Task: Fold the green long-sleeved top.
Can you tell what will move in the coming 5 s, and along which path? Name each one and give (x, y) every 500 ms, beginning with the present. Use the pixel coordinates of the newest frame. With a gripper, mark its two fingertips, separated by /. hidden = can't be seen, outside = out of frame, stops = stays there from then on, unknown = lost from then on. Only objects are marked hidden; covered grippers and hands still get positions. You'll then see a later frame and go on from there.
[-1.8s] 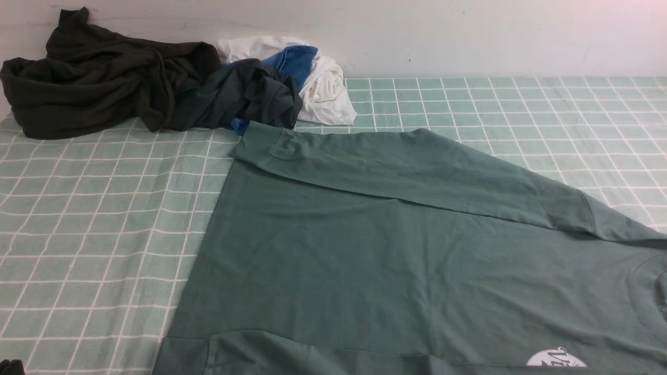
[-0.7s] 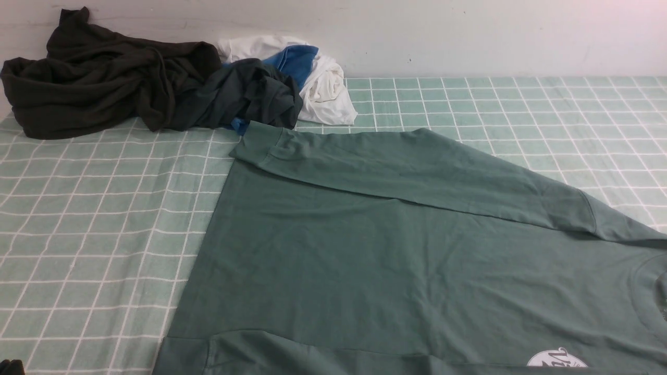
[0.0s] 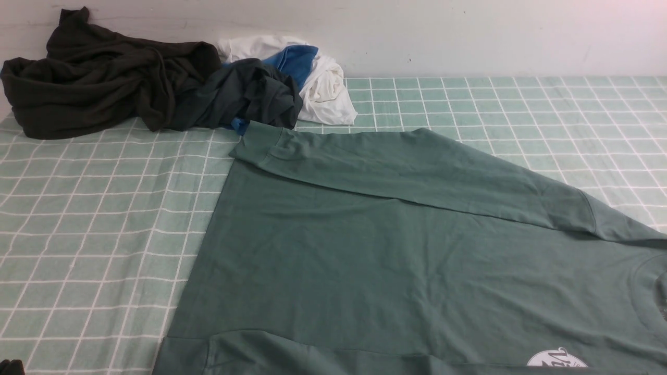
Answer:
robot's left gripper: (18, 372)/(18, 372) (27, 364)/(27, 364) (26, 329)/(26, 329) (48, 303)/(48, 303) (123, 328)/(134, 336) (204, 323)/(229, 348) (218, 351)/(220, 353) (250, 203)/(252, 204) (247, 180)/(269, 192) (235, 144)/(262, 151) (241, 150)/(254, 151)
robot's right gripper: outside outside outside outside (622, 362)/(622, 362) outside (606, 353)/(606, 353) (633, 320)/(633, 320) (654, 307)/(654, 307) (638, 270)/(638, 270) (637, 267)/(637, 267)

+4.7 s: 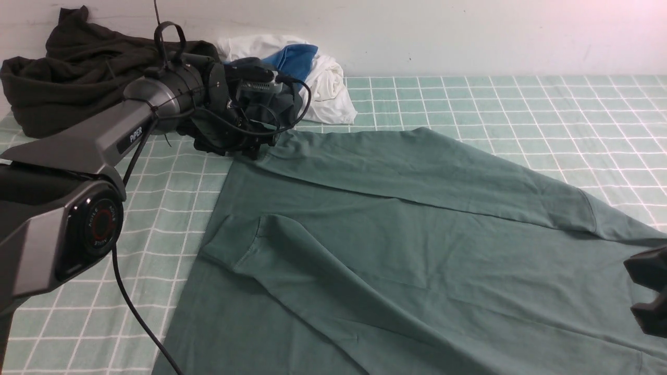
robot's left gripper: (232, 150)/(258, 154) (246, 141)/(248, 141) (246, 119)/(249, 120) (242, 148)/(254, 150) (246, 126)/(248, 126) (215, 175)/(218, 175) (187, 352)/(208, 371) outside outside outside outside
robot's right gripper: (638, 268)/(638, 268) (637, 267)/(637, 267) (637, 268)/(637, 268) (637, 267)/(637, 267) (635, 261)/(635, 261) (648, 261)/(648, 261) (649, 332)/(649, 332) outside (618, 369)/(619, 368) (621, 364)/(622, 363) (621, 354)/(622, 353)

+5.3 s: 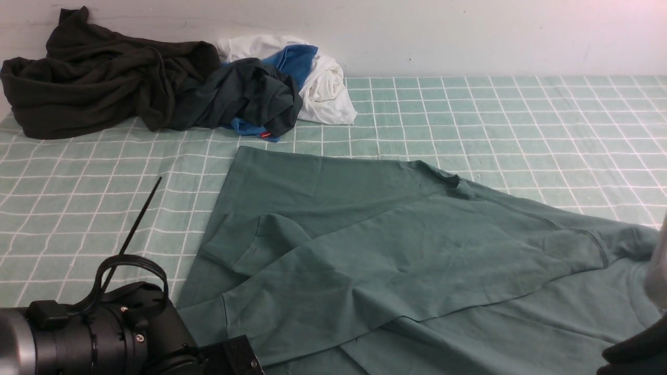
green long-sleeved top: (413, 281) (394, 293) (388, 283) (381, 273) (381, 262) (390, 249) (399, 236) (402, 227) (401, 227) (401, 227) (413, 222)
robot's left gripper: outside outside outside outside (165, 177)/(166, 178) (201, 143)/(208, 149) (178, 148)/(208, 165) (187, 162)/(190, 163) (191, 258)/(191, 258) (193, 258)/(193, 258) (192, 253)/(192, 253)
robot's right gripper: outside/(614, 363) outside outside outside (558, 220)/(558, 217) (511, 178)/(518, 170) (435, 207)/(455, 197) (491, 131)/(516, 124) outside (643, 262)/outside outside

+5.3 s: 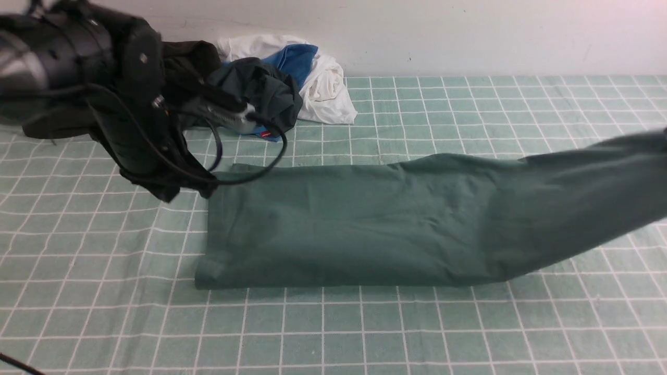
green long-sleeved top: (428, 216) (358, 214) (333, 222) (315, 229) stops
robot's left gripper: (171, 195)/(171, 195) (42, 210)/(42, 210) outside outside outside stops
robot's right gripper: outside (370, 122)/(374, 120) (208, 215)/(220, 210) (276, 222)/(297, 204) (345, 167)/(345, 167) (544, 220)/(544, 220) outside outside (651, 297)/(651, 297) outside outside

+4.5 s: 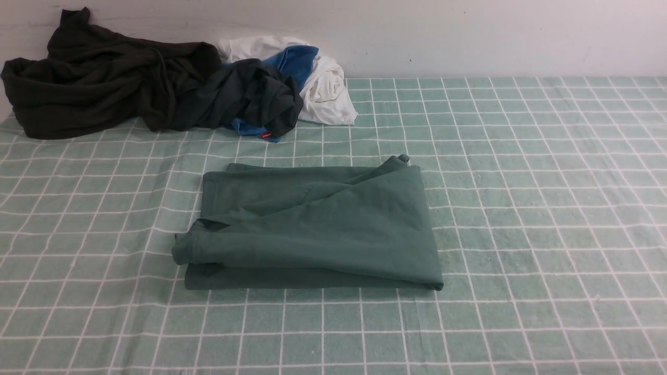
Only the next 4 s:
robot's left gripper: outside outside outside outside outside (13, 371)/(13, 371) stops

